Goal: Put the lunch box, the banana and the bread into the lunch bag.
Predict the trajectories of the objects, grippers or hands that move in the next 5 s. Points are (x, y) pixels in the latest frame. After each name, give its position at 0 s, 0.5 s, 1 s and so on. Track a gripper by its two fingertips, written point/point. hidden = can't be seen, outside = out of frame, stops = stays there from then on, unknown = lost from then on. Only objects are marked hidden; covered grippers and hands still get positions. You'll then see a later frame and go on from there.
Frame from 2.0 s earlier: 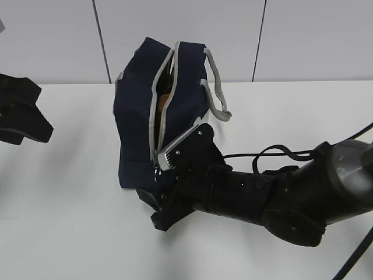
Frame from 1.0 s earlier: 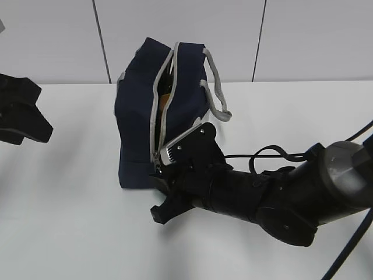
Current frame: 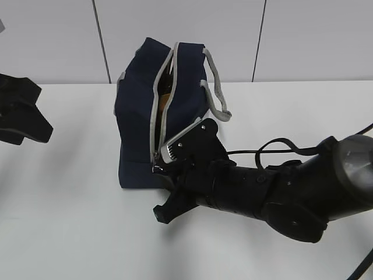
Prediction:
navy lunch bag: (163, 113) (163, 113) (164, 113) (165, 112) (166, 109) (167, 109) (167, 108) (171, 103) (169, 112) (168, 113) (171, 111)
robot's left gripper: (26, 137)/(48, 135) (26, 137)/(48, 135) (28, 137)/(50, 134) (29, 135)/(51, 132) (32, 130)/(54, 127) (34, 128)/(55, 125) (55, 115)/(75, 111) (80, 121)/(97, 118) (95, 107)/(110, 104) (95, 105)/(110, 104) (104, 92)/(116, 92)
robot's right gripper: (154, 179)/(154, 179) (157, 174)/(157, 174) (150, 164)/(150, 164) (149, 153)/(149, 153) (155, 128)/(155, 128) (158, 102)/(158, 102) (159, 76)/(159, 76) (176, 50)/(176, 50) (166, 70)/(166, 70) (163, 77)/(163, 77) (174, 66)/(174, 66)

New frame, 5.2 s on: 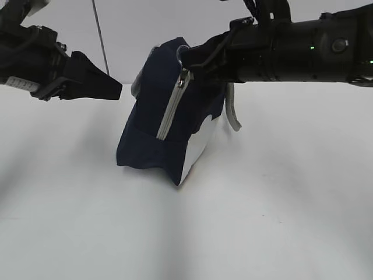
navy lunch bag: (173, 110) (173, 106) (174, 105) (174, 106) (175, 107) (175, 106) (175, 110) (174, 117) (171, 123) (168, 128) (167, 132)
robot's left gripper: (110, 91)/(121, 92) (123, 94)/(134, 94) (129, 78)/(143, 78) (141, 85)/(153, 83) (153, 89)/(160, 88) (155, 86)/(155, 86) (152, 87)/(152, 87) (151, 98)/(151, 98) (147, 111)/(147, 111) (141, 124)/(141, 124) (138, 133)/(138, 133)
robot's right gripper: (182, 60)/(182, 60) (188, 48)/(188, 48) (183, 44)/(183, 44) (182, 44)/(182, 44) (181, 46)/(181, 46) (181, 46)/(181, 46) (184, 33)/(184, 33) (183, 37)/(183, 37) (180, 34)/(180, 34) (176, 35)/(176, 35) (171, 35)/(171, 35)

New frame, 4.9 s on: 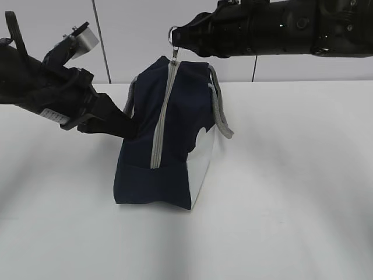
navy lunch bag: (167, 132) (167, 132) (168, 127) (168, 120) (168, 115) (169, 116) (170, 117) (170, 122) (170, 123) stops
robot's left gripper: (138, 133)/(138, 133) (137, 133)/(137, 133) (140, 119)/(140, 119) (139, 97)/(139, 97) (141, 84)/(141, 84) (141, 84)/(141, 84) (143, 85)/(143, 85) (145, 101)/(146, 101) (145, 107)/(145, 107) (144, 106)/(146, 107) (116, 38)/(133, 37)
robot's right gripper: (175, 37)/(175, 37) (173, 36)/(173, 36) (177, 42)/(177, 42) (185, 42)/(185, 42) (190, 49)/(190, 49) (210, 42)/(210, 42) (211, 49)/(211, 49) (199, 52)/(199, 52) (187, 62)/(187, 62) (181, 50)/(181, 50) (184, 48)/(184, 48)

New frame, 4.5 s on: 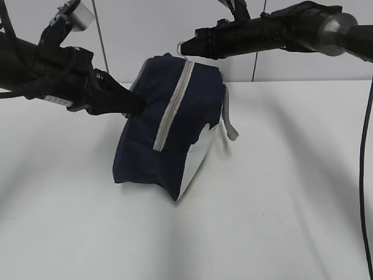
robot's left gripper: (145, 106)/(146, 107) (118, 44)/(134, 43) (138, 22)/(154, 14) (151, 48)/(166, 40) (166, 60)/(180, 53) (170, 58)/(177, 54) (176, 57)/(177, 57) (181, 49)/(181, 49) (183, 42)/(184, 42) stops
robot's right gripper: (181, 50)/(181, 50) (184, 48)/(184, 48) (184, 48)/(184, 48) (184, 49)/(184, 49) (185, 54)/(185, 54) (185, 54)/(185, 54) (193, 51)/(193, 51) (195, 48)/(195, 48) (195, 47)/(195, 47) (194, 47)/(194, 47) (193, 60)/(193, 60)

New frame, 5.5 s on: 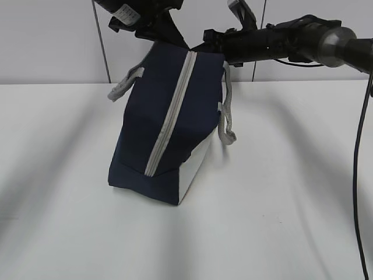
navy lunch bag: (168, 120) (162, 121) (155, 122) stops
robot's left gripper: (181, 43)/(181, 43) (145, 42)/(161, 37) (83, 25)/(107, 18) (36, 33)/(64, 26) outside outside stops
robot's right gripper: (191, 54)/(192, 55) (187, 21)/(202, 28) (201, 15)/(218, 20) (222, 27)/(242, 28) (233, 24)/(255, 25) (234, 21)/(255, 22) (232, 22)/(253, 23) (263, 49)/(287, 47) (315, 99)/(343, 94) (348, 118)/outside (370, 135)/outside

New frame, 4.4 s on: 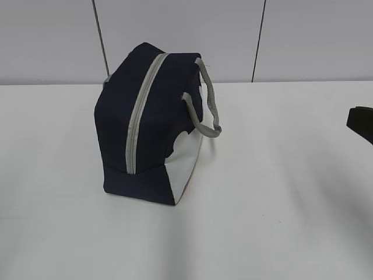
robot's right gripper: (347, 119)/outside (371, 126)/outside outside outside stops

